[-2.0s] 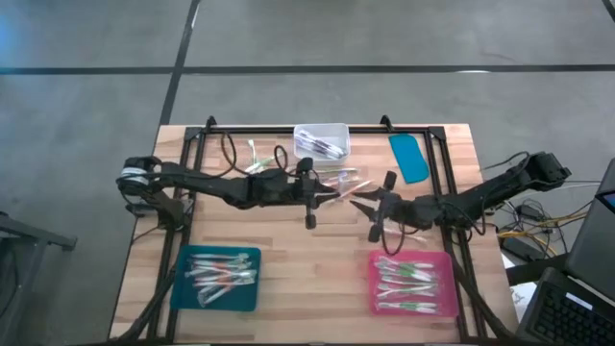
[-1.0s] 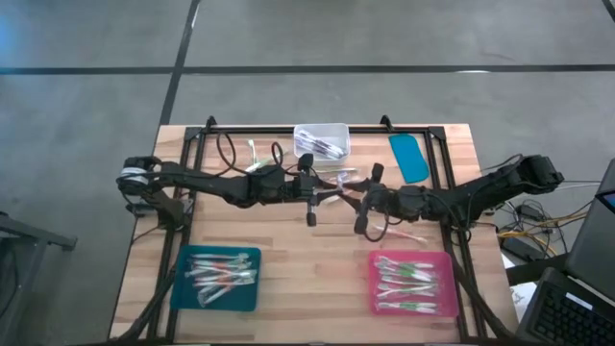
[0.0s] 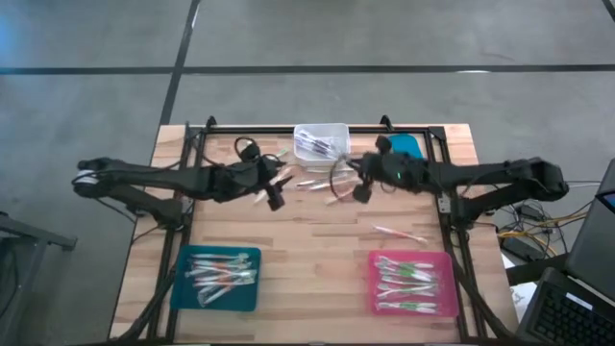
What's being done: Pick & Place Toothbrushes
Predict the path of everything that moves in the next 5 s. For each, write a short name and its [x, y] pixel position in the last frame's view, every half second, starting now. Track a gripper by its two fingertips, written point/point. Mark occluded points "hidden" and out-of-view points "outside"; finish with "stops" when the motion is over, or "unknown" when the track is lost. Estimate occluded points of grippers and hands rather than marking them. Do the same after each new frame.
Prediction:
wrapped purple toothbrush: [343, 160] [332, 149] [320, 139] [318, 136] [316, 141] stops
robot's left gripper: [286, 162]/[293, 175] [282, 171]/[288, 182] [284, 174]/[288, 185] [283, 174]/[288, 185] [283, 174]/[288, 185] [283, 174]/[288, 185] [283, 175]/[288, 186] [283, 175]/[288, 186] [272, 175]/[278, 186] [240, 180]/[248, 189] [229, 182]/[237, 191]
robot's right gripper: [347, 163]/[347, 162] [339, 138]/[339, 138] [333, 140]/[333, 140] [333, 143]/[333, 142] [333, 151]/[334, 148] [331, 140]/[335, 133] [329, 163]/[330, 158] [338, 197]/[338, 197] [350, 203]/[350, 203] [343, 200]/[343, 200] [341, 198]/[341, 198]

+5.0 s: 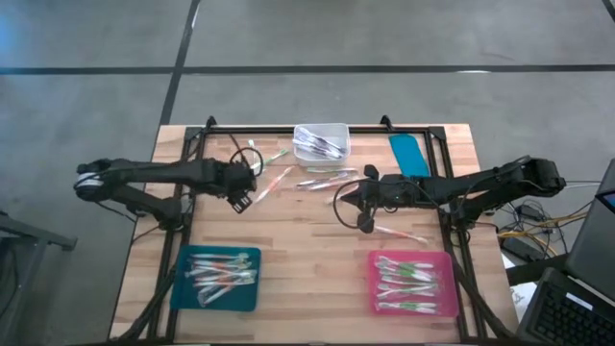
wrapped orange toothbrush: hidden [237, 184] [237, 184] [237, 184] [239, 185] [241, 186] [243, 191] [246, 209] [241, 240] [230, 266] [226, 275]
robot's left gripper: [229, 182]/[237, 191] [234, 182]/[240, 191] [232, 179]/[238, 188] [233, 180]/[238, 190] [235, 184]/[239, 190] [238, 185]/[238, 186] [241, 193]/[241, 194] [246, 214]/[246, 215] [238, 253]/[238, 255] [218, 276]/[218, 278] [208, 273]/[207, 276]

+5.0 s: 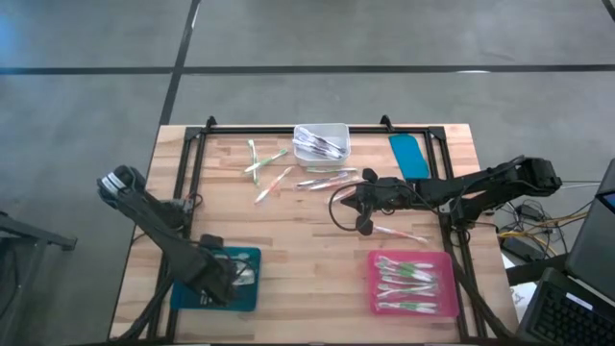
robot's left gripper: [208, 273]/[207, 276] [212, 274]/[211, 277] [215, 270]/[214, 275] [216, 266]/[214, 275] [231, 267]/[231, 274] [269, 232]/[272, 238] [275, 205]/[279, 210] [277, 179]/[280, 183] [296, 171]/[298, 176] [306, 170]/[308, 174] [290, 167]/[292, 171]

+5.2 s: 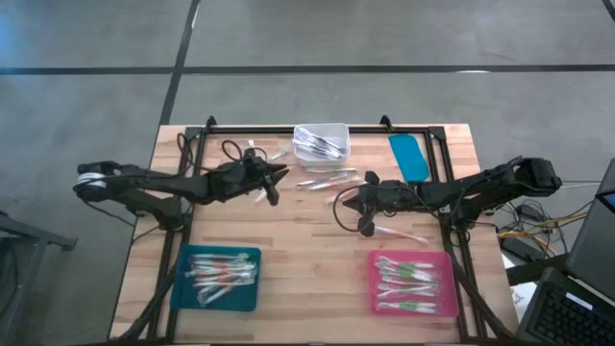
robot's left gripper: [287, 166]/[289, 170] [280, 161]/[283, 164] [267, 159]/[271, 162] [263, 163]/[267, 165] [288, 177]/[290, 181] [302, 177]/[305, 186] [306, 181]/[308, 189] [317, 190]/[319, 198] [298, 181]/[301, 189] [273, 177]/[278, 183] [270, 185]/[275, 190]

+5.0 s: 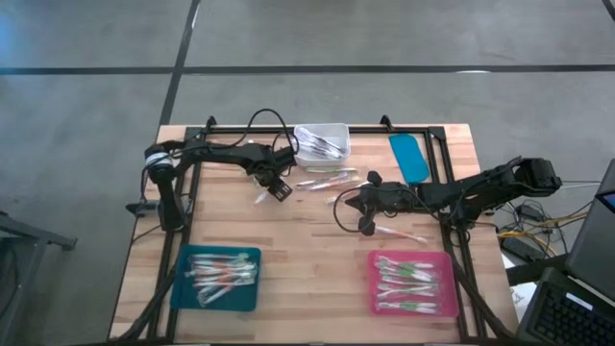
wrapped orange toothbrush: [274, 185] [276, 186] [279, 189] [261, 236] [239, 272] [234, 277] [234, 276] [234, 276] [234, 276] [233, 277] [229, 279]
robot's left gripper: [270, 185]/[275, 190] [275, 188]/[275, 188] [281, 181]/[281, 182] [262, 240]/[262, 241] [234, 272]/[234, 273] [231, 279]/[231, 281] [232, 275]/[232, 284] [250, 249]/[251, 255] [257, 277]/[257, 277] [264, 277]/[264, 277] [257, 265]/[257, 265]

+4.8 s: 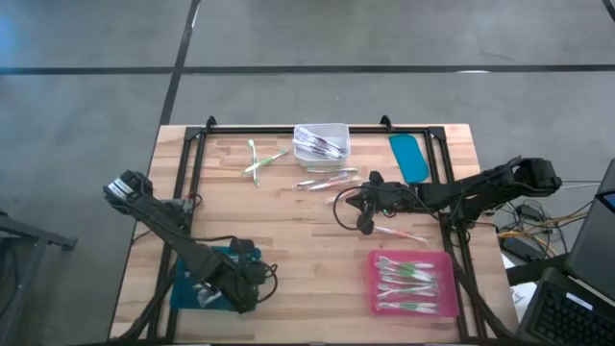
robot's left gripper: [255, 277]/[255, 277] [268, 228]/[268, 229] [267, 172]/[269, 175] [265, 139]/[271, 144] [258, 132]/[266, 136] [258, 150]/[263, 157] [247, 165]/[250, 171] [244, 167]/[247, 174] [243, 170]/[245, 174] [236, 170]/[236, 171] [252, 165]/[253, 166]

